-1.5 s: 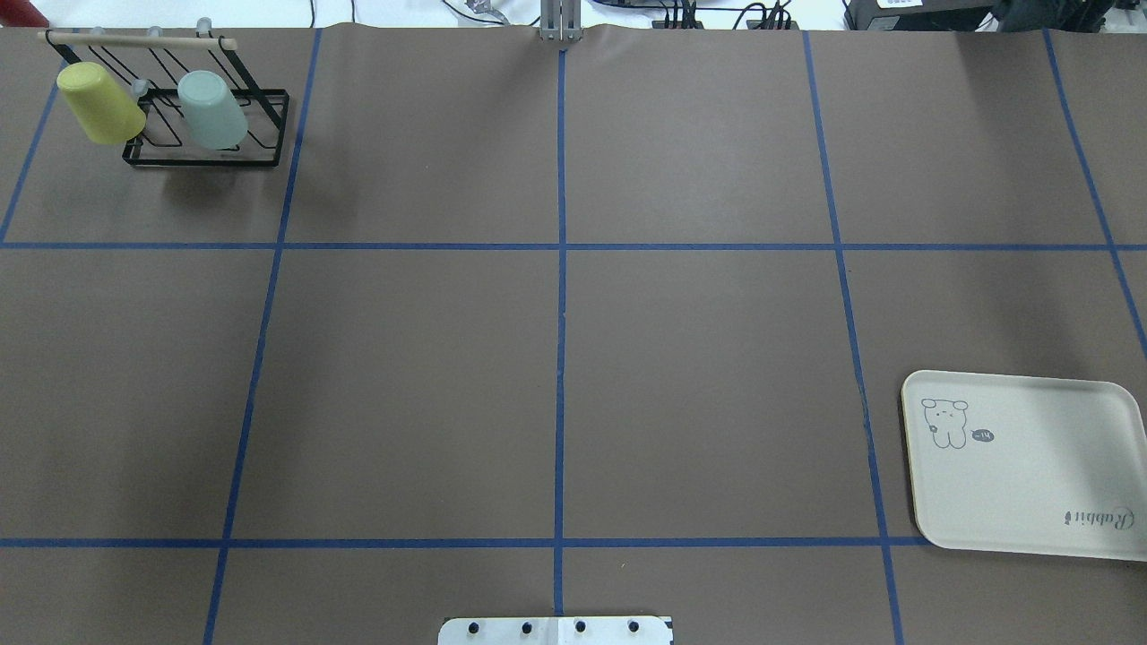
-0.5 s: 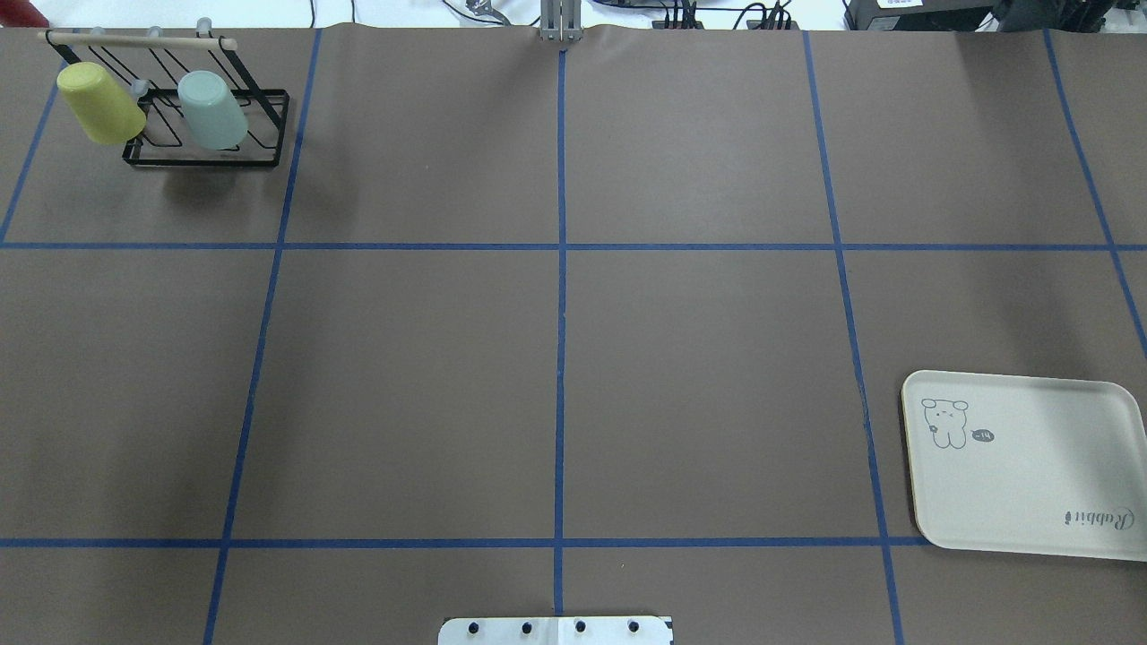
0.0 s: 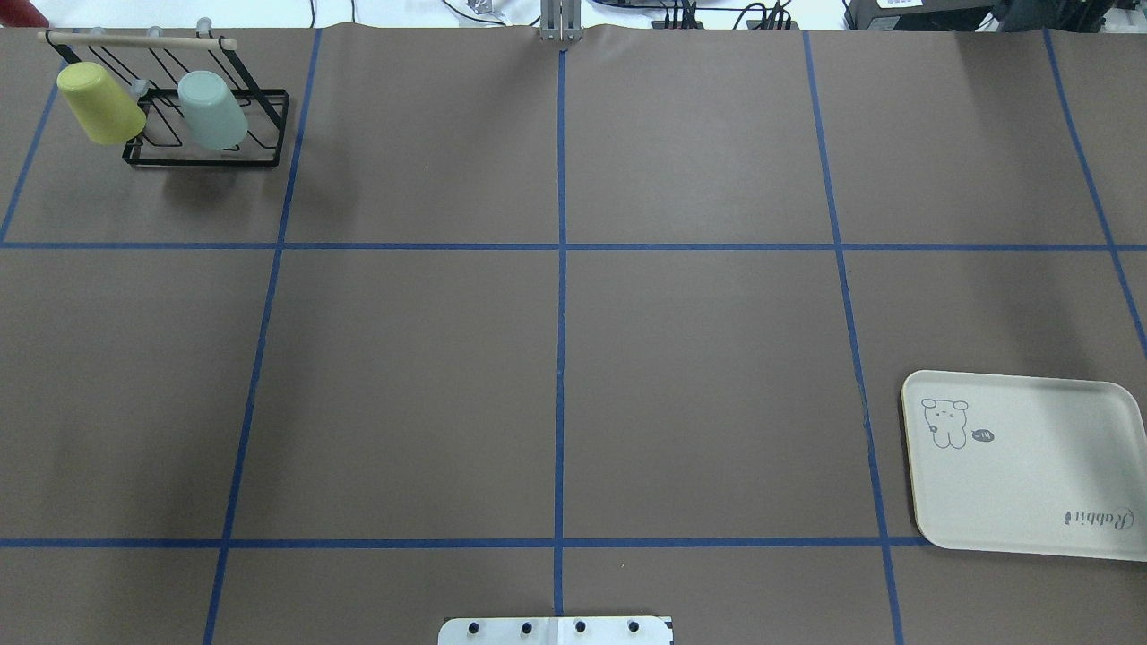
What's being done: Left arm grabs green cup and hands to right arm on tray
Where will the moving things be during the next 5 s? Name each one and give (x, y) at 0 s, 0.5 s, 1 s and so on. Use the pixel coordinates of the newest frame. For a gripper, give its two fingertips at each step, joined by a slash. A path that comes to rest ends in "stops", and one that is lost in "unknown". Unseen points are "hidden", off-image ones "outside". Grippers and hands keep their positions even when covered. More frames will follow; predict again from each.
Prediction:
robot's left gripper: outside outside outside/(7, 149) (76, 119)/(153, 130) (160, 109)/(236, 127) (173, 90)/(246, 112) (154, 65)/(228, 89) (167, 68)/(239, 90) (166, 80)/(238, 101) (168, 94)/(239, 115) (189, 110)/(239, 124)
robot's right gripper: outside outside outside outside (1139, 264)/outside (1126, 256)/outside stops

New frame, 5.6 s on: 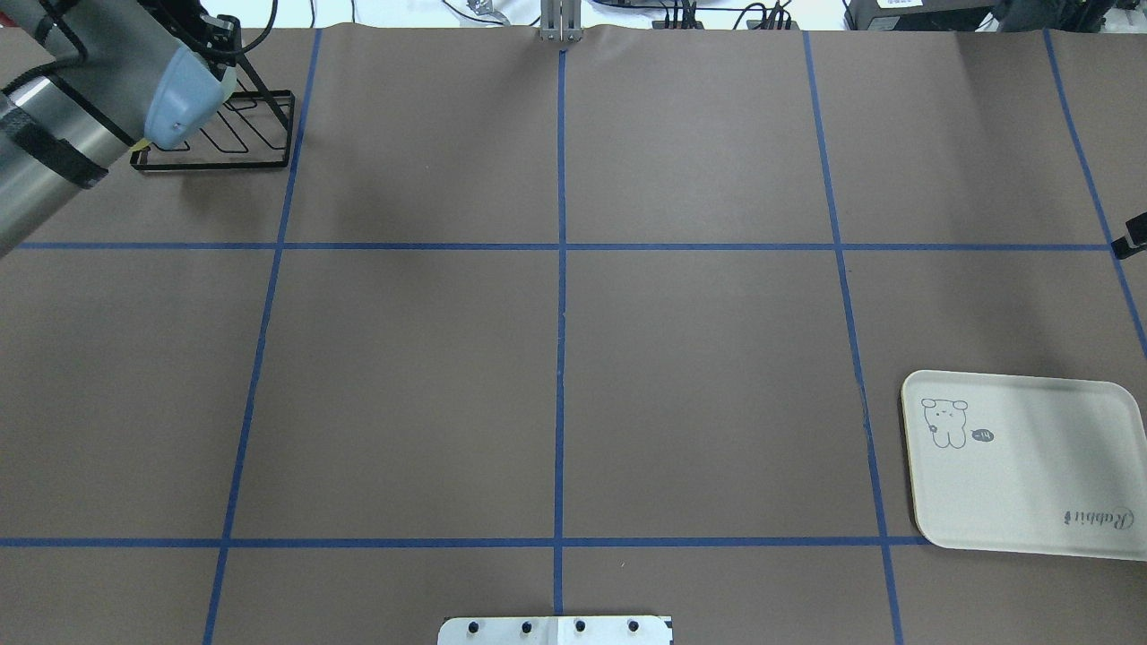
pale green cup: (203, 72) (217, 70) (350, 122) (497, 162) (575, 158) (588, 167) (607, 197) (622, 201) (645, 219) (668, 244) (665, 250)
robot's left gripper: (162, 63)/(217, 78) (170, 57)/(231, 69) (323, 135)/(380, 128) (481, 181)/(533, 154) (554, 186)/(594, 135) (569, 205)/(597, 140) (589, 236)/(609, 163) (605, 239)/(622, 164) (635, 265)/(653, 190) (653, 288)/(672, 213) (651, 291)/(671, 217)
robot's right gripper: (1117, 254)/outside (1066, 232)/(1133, 230) (966, 210)/(1030, 209) (845, 198)/(906, 206) (781, 183)/(824, 219) (773, 179)/(791, 236) (732, 203)/(727, 269) (707, 233)/(689, 299) (693, 243)/(673, 309) (684, 251)/(666, 308) (677, 264)/(664, 301)

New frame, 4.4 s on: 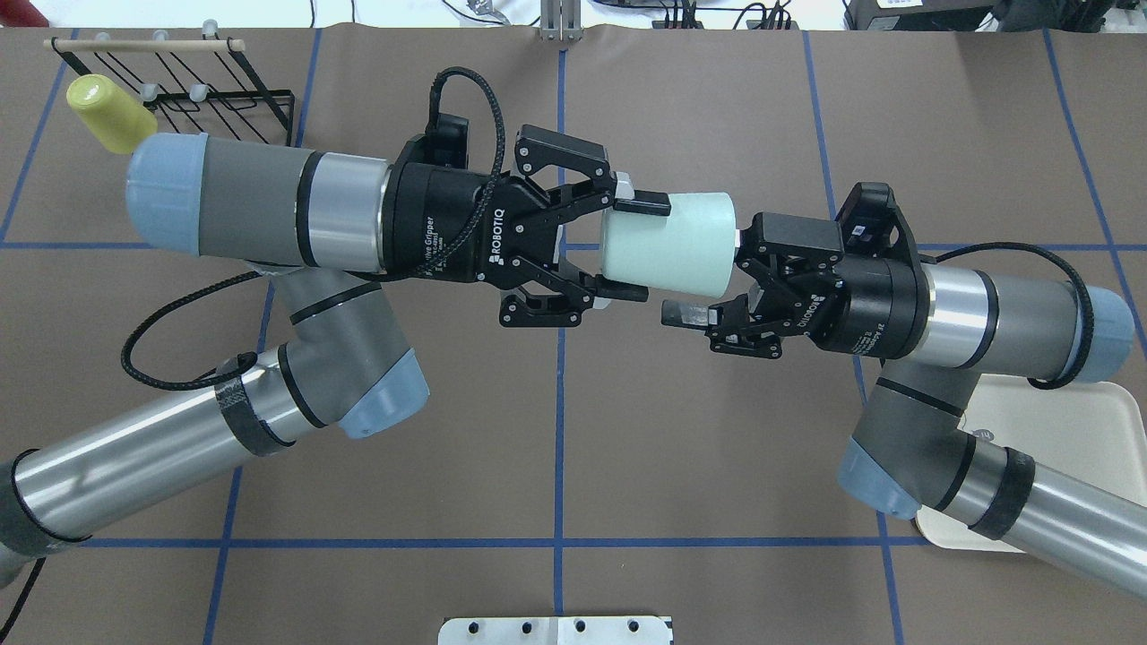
pale green cup: (668, 242) (666, 248) (663, 255) (693, 266) (752, 281) (833, 290) (954, 290) (1023, 355) (1049, 406) (1056, 427) (1062, 447)
robot's left gripper: (651, 285)/(671, 209) (653, 291)/(672, 216) (644, 296)/(667, 210) (622, 297)/(647, 191) (583, 250)/(608, 150) (568, 220)/(596, 124) stops
robot's right gripper: (685, 248)/(666, 308) (676, 261)/(663, 301) (675, 280)/(671, 291) (687, 289)/(686, 291) (763, 319)/(763, 321) (848, 298)/(849, 299) (969, 309)/(970, 311) (1050, 366)/(1052, 367) (1077, 419)/(1079, 419) (1088, 454)/(1091, 454) (1091, 456)/(1098, 457)

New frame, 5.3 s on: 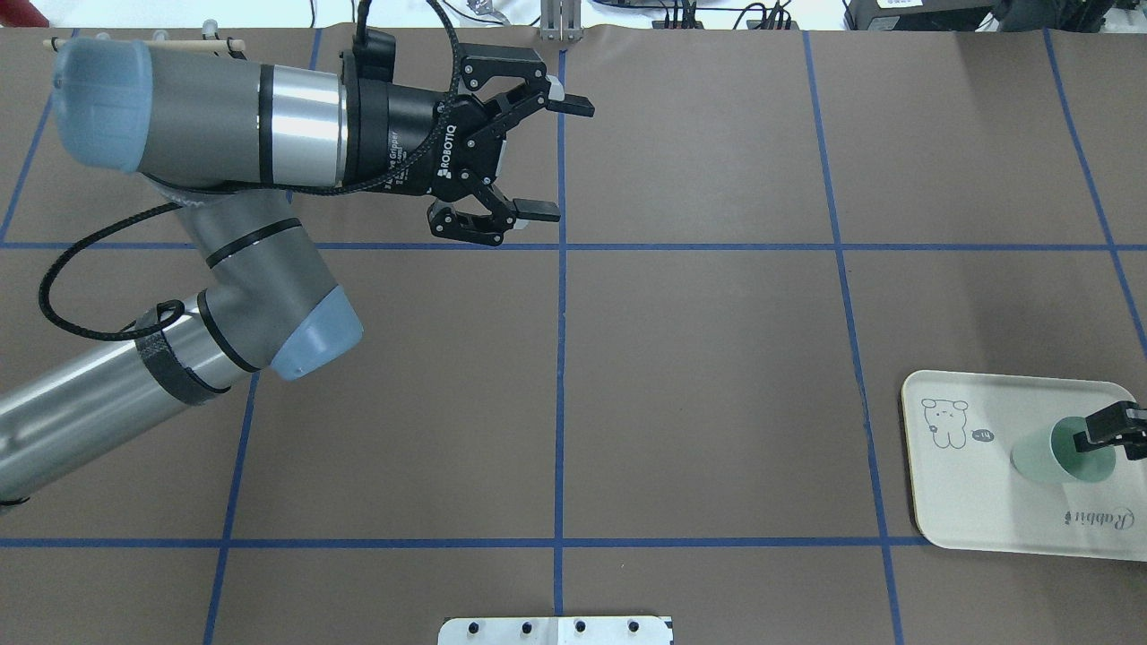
robot's left gripper: (559, 206)/(589, 111) (385, 151)/(421, 74) (23, 117)/(47, 68) outside outside outside outside outside outside stops
robot's right gripper: (1080, 443)/(1122, 449) outside outside outside outside outside outside outside outside outside outside

